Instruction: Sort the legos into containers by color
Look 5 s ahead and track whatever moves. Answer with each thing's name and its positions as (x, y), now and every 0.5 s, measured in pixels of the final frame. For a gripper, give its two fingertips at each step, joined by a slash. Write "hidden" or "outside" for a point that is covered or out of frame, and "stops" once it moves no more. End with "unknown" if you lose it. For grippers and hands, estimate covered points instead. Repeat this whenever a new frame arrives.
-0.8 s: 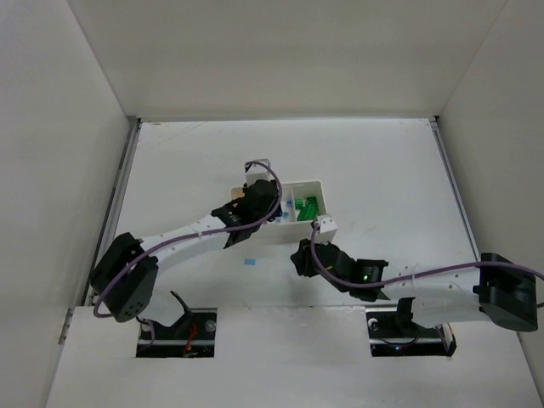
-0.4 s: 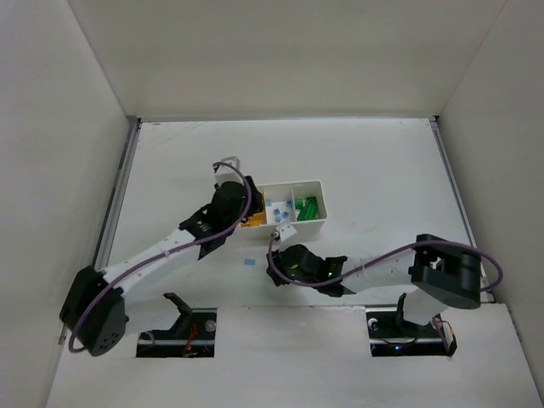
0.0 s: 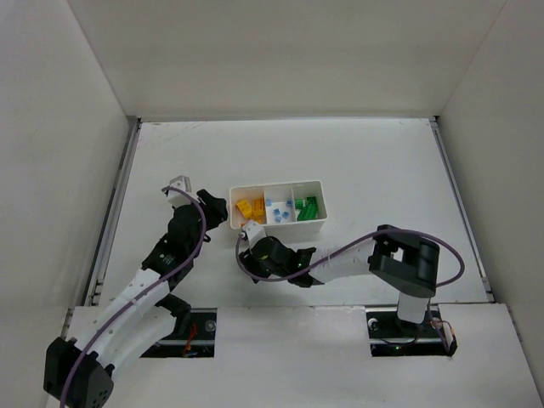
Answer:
light blue flat lego: hidden hidden hidden hidden (251, 270) hidden hidden hidden hidden (269, 224) (278, 217)
robot's left gripper: (209, 204)/(222, 199) (206, 205)/(218, 200) (206, 205)/(218, 199) (206, 207)/(218, 201) (206, 208)/(218, 202) (206, 208)/(218, 202) (206, 209)/(218, 204) (206, 210)/(217, 204) (203, 211)/(219, 203) (197, 217)/(222, 203) (186, 218)/(211, 202)
robot's right gripper: (246, 268)/(257, 257) (244, 263)/(251, 256) (244, 270)/(249, 265) (253, 269)/(254, 268) (250, 259)/(257, 253) (250, 274)/(258, 267) (248, 275)/(257, 268) (251, 272)/(254, 270) (257, 267)/(259, 266) (278, 215)/(281, 214) (276, 206)/(288, 203)

